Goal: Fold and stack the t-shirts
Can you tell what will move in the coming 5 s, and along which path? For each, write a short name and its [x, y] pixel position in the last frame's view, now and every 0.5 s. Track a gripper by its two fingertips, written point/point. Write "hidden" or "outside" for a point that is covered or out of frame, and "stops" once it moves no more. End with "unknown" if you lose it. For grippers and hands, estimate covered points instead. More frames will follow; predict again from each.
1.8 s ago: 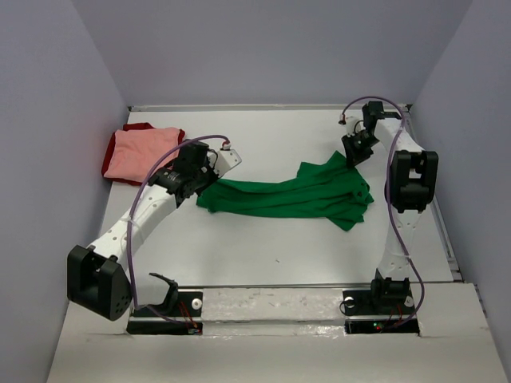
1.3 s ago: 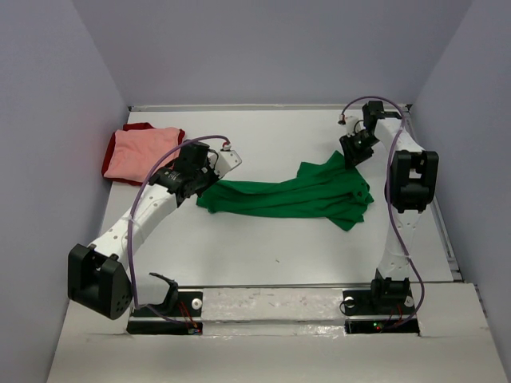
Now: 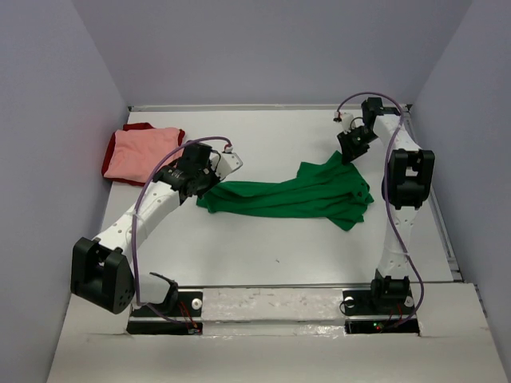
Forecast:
green t-shirt: [300, 195] [300, 194] [293, 171] [306, 178] [292, 174] [283, 166] [286, 145] [290, 170] [282, 195] [273, 199] [273, 199]
robot's left gripper: [204, 184]/[204, 184] [204, 179]/[204, 179] [178, 117]/[178, 117] [160, 148]/[160, 148] [165, 111]/[165, 111] [182, 96]/[182, 96] [152, 96]/[152, 96] [142, 128]/[142, 128] [173, 115]/[173, 115] [166, 134]/[188, 147] [146, 120]/[176, 135]
robot's right gripper: [342, 164]/[345, 162] [346, 160]/[346, 160] [374, 113]/[374, 113] [417, 151]/[417, 151] [406, 111]/[406, 111] [372, 96]/[372, 96] [403, 91]/[403, 91] [444, 110]/[444, 110] [376, 124]/[376, 124] [355, 140]/[379, 131] [363, 142]/[363, 142]

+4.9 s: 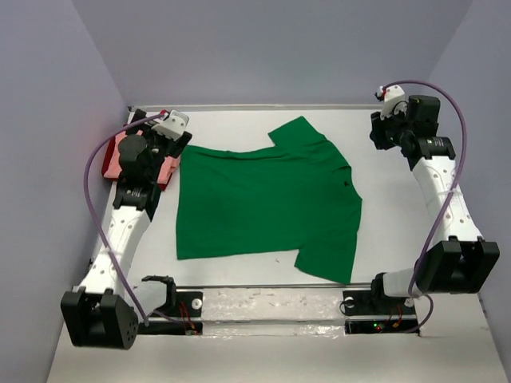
green t-shirt: [273, 199] [273, 199] [273, 199] [274, 198] [282, 188] [287, 184] [291, 181] [295, 178] stops
robot's left gripper: [146, 115]/[176, 129] [154, 156]/[180, 171] [145, 161]/[173, 175] [145, 163]/[172, 177] [151, 166]/[177, 180] [158, 167]/[183, 183] [161, 159]/[186, 176] [180, 176]/[202, 191] [202, 178]/[218, 191] [200, 187]/[214, 199] [190, 189]/[205, 204]
robot's right gripper: [370, 135]/[374, 133] [338, 148]/[338, 148] [314, 145]/[314, 145] [313, 150]/[313, 150] [324, 138]/[324, 138] [338, 133]/[338, 133] [331, 120]/[350, 112] [370, 164]/[395, 157] [372, 196]/[392, 194] [371, 199]/[385, 200] [372, 197]/[381, 198]

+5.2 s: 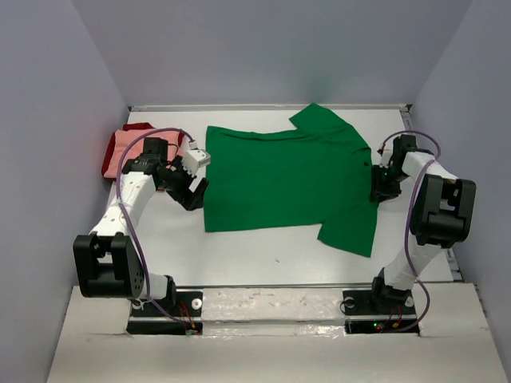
robot's left gripper: [188, 189]/[203, 205] [188, 193]/[203, 209] [187, 191]/[203, 207] [186, 194]/[202, 210] [185, 191]/[202, 208] [190, 193]/[205, 211] [190, 211]/[198, 234] [205, 216]/[208, 238] [210, 213]/[213, 235] [211, 215]/[213, 231] [207, 226]/[208, 235]
robot's right gripper: [370, 200]/[378, 201] [372, 211]/[380, 211] [374, 215]/[385, 214] [370, 221]/[378, 221] [371, 222]/[375, 222] [374, 219]/[374, 219] stops

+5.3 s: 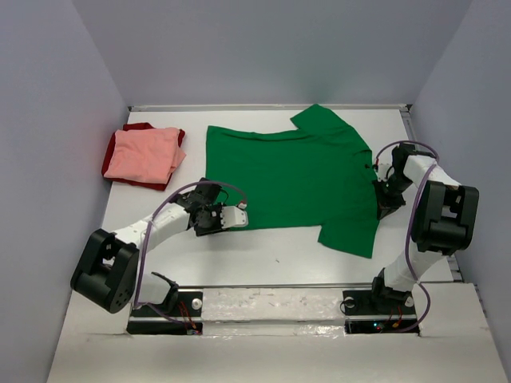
green t-shirt: [295, 180] [295, 180] [295, 180] [295, 180] [296, 182] [296, 180] [296, 177] [296, 173] [296, 171] stops
robot's left gripper: [208, 222]/[209, 231] [208, 222]/[209, 233] [207, 222]/[208, 234] [209, 229]/[209, 229] [207, 230]/[207, 230] [205, 224]/[205, 224] [203, 219]/[203, 219] [204, 211]/[204, 211] [205, 208]/[205, 208] [207, 203]/[207, 203] [207, 204]/[207, 204]
robot's right gripper: [378, 218]/[378, 218] [378, 218]/[378, 218] [378, 218]/[378, 218] [378, 218]/[378, 218] [380, 218]/[380, 218] [381, 213]/[381, 213] [379, 210]/[379, 210] [378, 200]/[378, 200] [376, 194]/[376, 194] [375, 189]/[375, 189] [374, 189]/[374, 189]

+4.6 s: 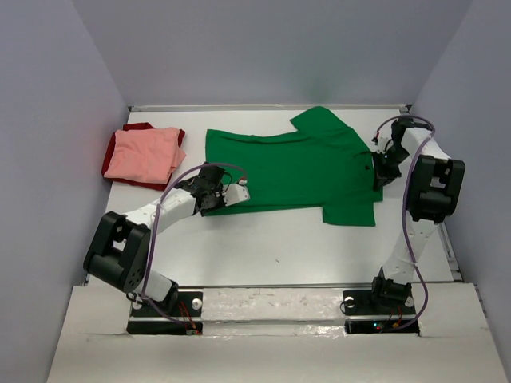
robot's left gripper: [207, 203]/[207, 203] [207, 204]/[207, 204] [204, 193]/[209, 208] [193, 180]/[201, 198] [157, 169]/[179, 186] [143, 187]/[167, 199] [139, 190]/[164, 201] stops
robot's right gripper: [374, 189]/[374, 189] [374, 189]/[374, 189] [373, 188]/[375, 188] [373, 181]/[380, 181] [382, 189]/[388, 185] [366, 212]/[370, 204] [352, 219]/[353, 211] [351, 220]/[352, 213] [351, 221]/[352, 214] [351, 224]/[352, 219] [352, 218]/[352, 218]

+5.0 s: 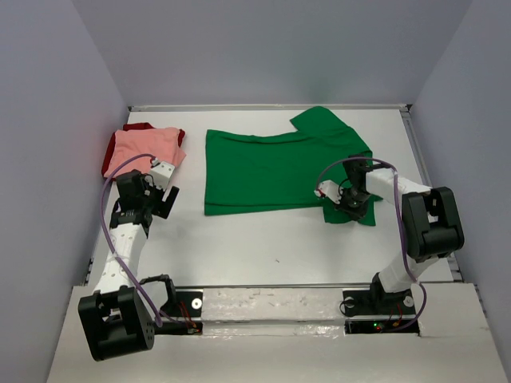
robot's right gripper: [352, 218]/[352, 218] [349, 197]/[349, 197] [346, 184]/[346, 184] [344, 172]/[344, 172] [342, 170]/[342, 170] [340, 165]/[341, 162] [338, 150]/[341, 145] [345, 146]/[345, 146] [340, 162]/[340, 162] [333, 173]/[333, 173] [328, 176]/[328, 176]

